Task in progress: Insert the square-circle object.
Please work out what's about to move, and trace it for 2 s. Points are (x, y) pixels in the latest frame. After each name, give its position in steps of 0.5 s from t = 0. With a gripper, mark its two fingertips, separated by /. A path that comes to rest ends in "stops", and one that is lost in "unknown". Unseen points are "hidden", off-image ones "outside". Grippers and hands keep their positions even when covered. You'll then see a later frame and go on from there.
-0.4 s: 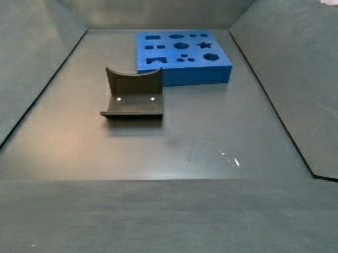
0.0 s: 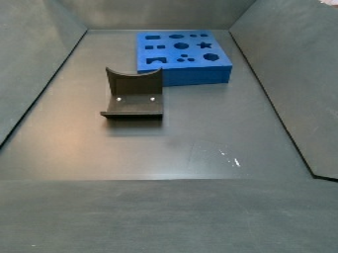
red square-circle peg: hidden (203, 1) (202, 12) (200, 22) (201, 30)
robot gripper: outside outside (192, 8)/(214, 6) (190, 20)/(212, 18) (190, 28)/(212, 26)

